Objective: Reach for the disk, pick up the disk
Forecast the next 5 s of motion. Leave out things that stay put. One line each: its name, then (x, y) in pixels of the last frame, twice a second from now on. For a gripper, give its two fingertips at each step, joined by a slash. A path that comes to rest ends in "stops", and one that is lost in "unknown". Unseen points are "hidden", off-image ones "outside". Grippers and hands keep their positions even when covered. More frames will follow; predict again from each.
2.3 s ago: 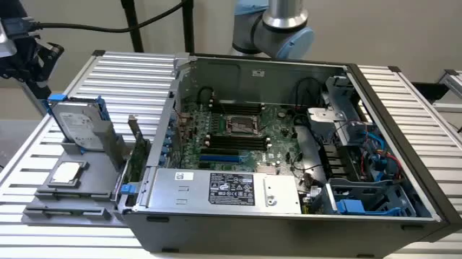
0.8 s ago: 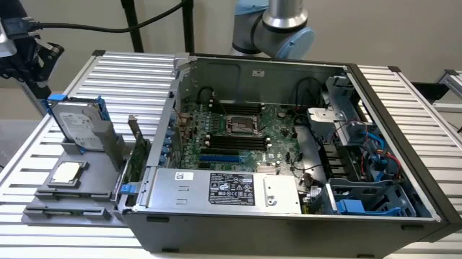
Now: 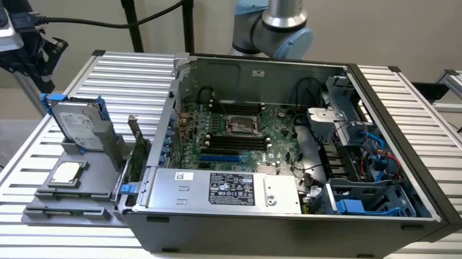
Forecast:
black two-finger gripper: (48, 92)/(51, 90) (47, 87)/(51, 85) (46, 84)/(50, 82) stops

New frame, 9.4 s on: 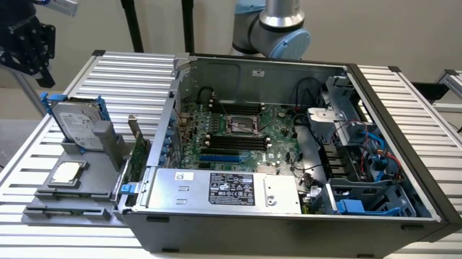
black two-finger gripper: (48, 88)/(51, 85) (48, 88)/(52, 85) (46, 89)/(53, 84) (44, 92)/(55, 81) (44, 97)/(58, 82) (45, 101)/(60, 84) (48, 104)/(63, 88) (50, 107)/(65, 91) (53, 110)/(66, 95) (54, 113)/(68, 98) (56, 115)/(69, 100)

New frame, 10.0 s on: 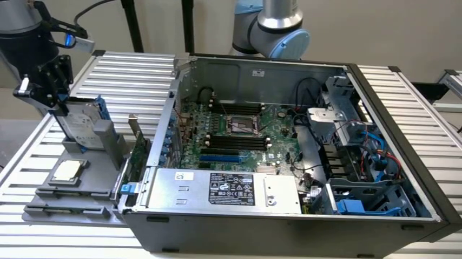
hard disk in blue caddy: (84, 124) (84, 124) (84, 124) (84, 124) (84, 124) (84, 124) (84, 124) (83, 122) (80, 117) (78, 113) (75, 108)
black two-finger gripper: (62, 115)/(67, 109) (62, 115)/(67, 109) (62, 115)/(67, 109) (61, 115)/(66, 109) (61, 115)/(66, 109) (61, 115)/(66, 109) (61, 115)/(66, 109) (60, 113)/(65, 107) (57, 108)/(62, 101) (53, 103)/(59, 96) (50, 98)/(55, 91)

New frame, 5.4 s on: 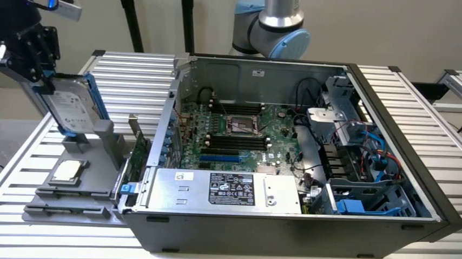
hard disk in blue caddy: (73, 104) (73, 97) (73, 89) (73, 81) (74, 74) (79, 69) (88, 67) (98, 65) (107, 62) (116, 61) (124, 61)
black two-finger gripper: (47, 94)/(53, 87) (46, 85)/(52, 78) (46, 76)/(52, 69) (45, 67)/(51, 61) (45, 58)/(51, 52) (51, 53)/(56, 47) (60, 51)/(65, 44) (70, 48)/(75, 42) (79, 46)/(84, 40) (89, 45)/(93, 38) (97, 45)/(101, 38)

